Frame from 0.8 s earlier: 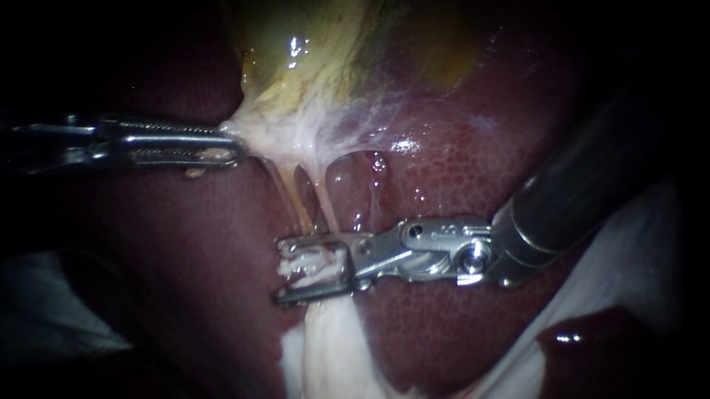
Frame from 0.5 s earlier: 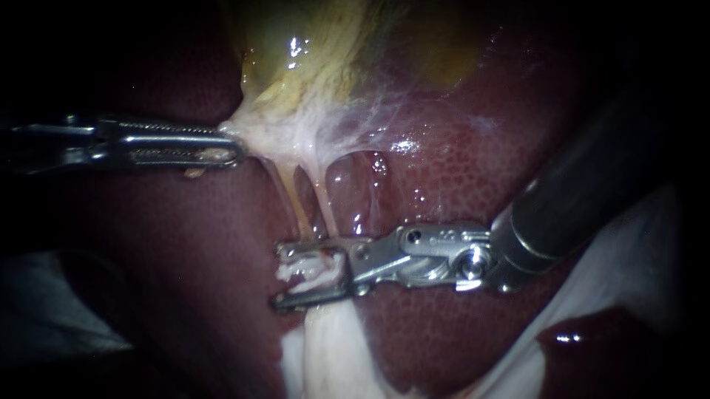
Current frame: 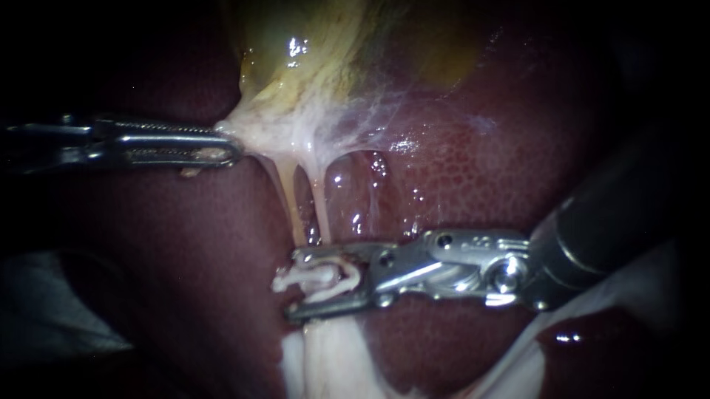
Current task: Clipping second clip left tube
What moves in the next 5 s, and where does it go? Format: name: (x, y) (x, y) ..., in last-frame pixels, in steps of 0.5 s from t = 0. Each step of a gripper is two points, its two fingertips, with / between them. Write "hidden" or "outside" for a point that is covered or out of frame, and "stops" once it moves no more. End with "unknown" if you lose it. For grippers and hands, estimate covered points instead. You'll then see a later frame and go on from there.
white surgical clip: (330, 277) (341, 259) (341, 252) (359, 252) (367, 261) (353, 262) (341, 256) (322, 261) (298, 270) (278, 288) (266, 303)
closed white surgical clip: (302, 277) (300, 276) (298, 277) (299, 278) (301, 279) (301, 278) (302, 275) (299, 276) (292, 280) (282, 295) (274, 310)
yellowish tissue tube: (296, 226) (295, 226) (295, 226) (295, 227) (295, 227) (295, 227) (296, 225) (294, 226) (288, 228) (281, 239) (275, 250)
right gripper: (294, 256)/(287, 315) (310, 237)/(300, 294) (312, 231)/(301, 285) (327, 229)/(320, 281) (332, 238)/(327, 294) (319, 241)/(314, 298) (311, 236)/(305, 291) (290, 244)/(284, 298) (263, 254)/(258, 306) (241, 270)/(239, 325) (227, 293)/(227, 327)

